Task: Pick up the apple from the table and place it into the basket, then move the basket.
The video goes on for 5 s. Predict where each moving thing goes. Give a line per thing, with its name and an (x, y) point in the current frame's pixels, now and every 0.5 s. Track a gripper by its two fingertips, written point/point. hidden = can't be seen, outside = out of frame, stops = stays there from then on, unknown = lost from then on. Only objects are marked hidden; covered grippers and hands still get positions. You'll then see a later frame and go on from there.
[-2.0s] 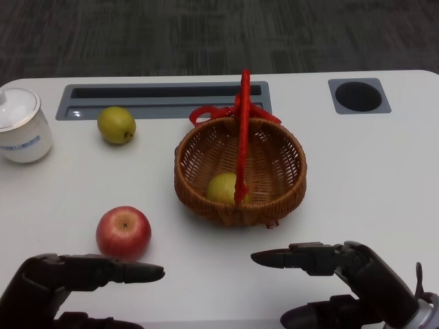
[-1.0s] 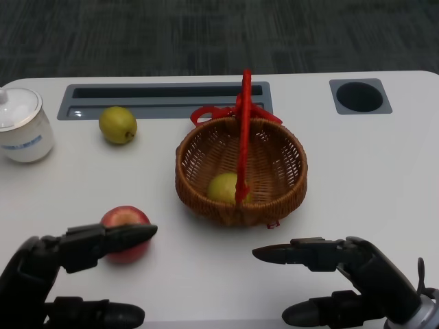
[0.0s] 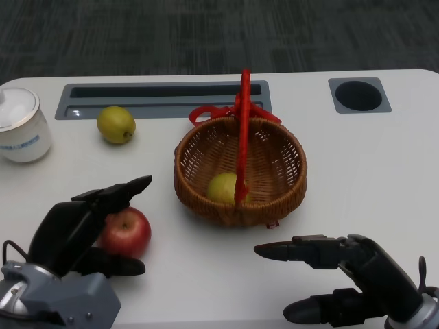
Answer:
red apple: (123, 234) (125, 223) (133, 223) (133, 212) (149, 168) (174, 136) (193, 134) (207, 152) (215, 156) (219, 147) (218, 161)
yellow-green pear: (228, 191) (228, 191) (228, 191) (228, 191) (228, 191) (228, 191) (228, 191) (228, 191) (233, 186) (243, 181) (252, 184)
left gripper: (152, 178)/(145, 268) (142, 174)/(143, 260) (151, 180)/(151, 255) (151, 174)/(152, 239) (168, 133)/(167, 202) (196, 101)/(192, 172) (214, 100)/(209, 169) (229, 118)/(222, 182) (224, 115)/(223, 190) (202, 97)/(210, 193) (189, 117)/(194, 214)
right gripper: (254, 249)/(283, 313) (254, 250)/(283, 315) (254, 254)/(284, 317) (254, 255)/(284, 316) (253, 257)/(283, 316) (253, 258)/(283, 315) (253, 262)/(283, 320) (254, 267)/(283, 326) (255, 267)/(284, 327) (258, 250)/(288, 308) (264, 210)/(298, 262)

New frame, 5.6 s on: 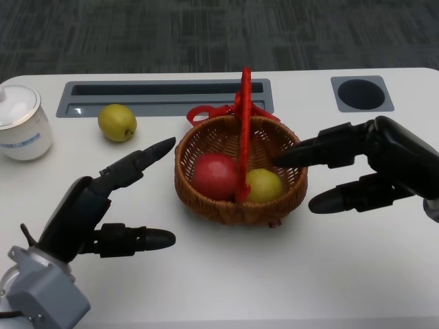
red apple: (216, 177) (216, 177) (216, 178) (217, 181) (223, 188) (231, 194) (228, 187) (222, 177) (224, 172) (233, 171) (240, 169)
wicker basket with red handle: (241, 166) (241, 166) (241, 165) (241, 166) (244, 167) (248, 167) (247, 165) (245, 163) (247, 159) (253, 152) (259, 146)
yellow-green pear: (262, 187) (262, 183) (261, 182) (260, 181) (265, 181) (272, 184) (271, 183) (268, 179) (270, 175) (276, 171) (281, 166)
left gripper: (175, 140)/(175, 239) (171, 149)/(171, 244) (171, 154)/(171, 245) (172, 154)/(172, 245) (171, 152)/(173, 244) (170, 149)/(173, 241) (161, 144)/(168, 233) (150, 138)/(162, 225) (146, 136)/(160, 222) stops
right gripper: (272, 162)/(309, 206) (256, 171)/(295, 208) (250, 189)/(289, 219) (252, 191)/(287, 218) (259, 196)/(291, 219) (268, 212)/(301, 231) (267, 208)/(300, 223) (263, 199)/(297, 211) (266, 194)/(297, 206) (274, 193)/(300, 206) (280, 191)/(303, 205)

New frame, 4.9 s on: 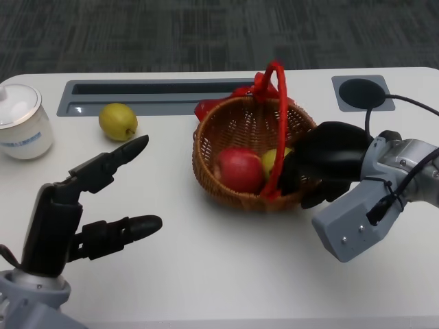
red apple: (239, 170) (242, 164) (280, 141) (314, 127) (349, 114) (370, 106) stops
wicker basket with red handle: (258, 147) (263, 143) (303, 123) (336, 119) (369, 114) (388, 111) stops
yellow-green pear: (281, 167) (284, 163) (320, 144) (351, 140) (382, 136) (400, 133) stops
left gripper: (148, 137)/(162, 221) (149, 137)/(162, 221) (147, 143)/(160, 228) (143, 152)/(156, 237) (139, 162)/(152, 247) (139, 166)/(150, 251) (142, 162)/(153, 247) (145, 158)/(156, 243) (148, 155)/(157, 240) (151, 152)/(158, 237) (154, 150)/(159, 236)
right gripper: (280, 192)/(303, 206) (280, 186)/(304, 202) (309, 163)/(326, 185) (336, 150)/(348, 173) (362, 137)/(371, 160) (381, 121)/(387, 153) (387, 100)/(393, 152) (393, 79)/(400, 152) (372, 104)/(382, 181) (350, 130)/(363, 209) (303, 159)/(322, 235)

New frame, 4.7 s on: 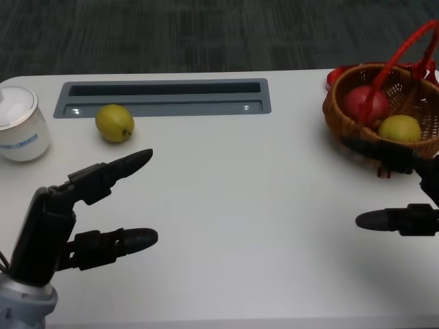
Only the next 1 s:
left gripper: (152, 151)/(158, 236) (154, 149)/(159, 236) (158, 164)/(160, 252)
right gripper: (342, 140)/(356, 221) (278, 172)/(299, 245) (247, 181)/(271, 247)

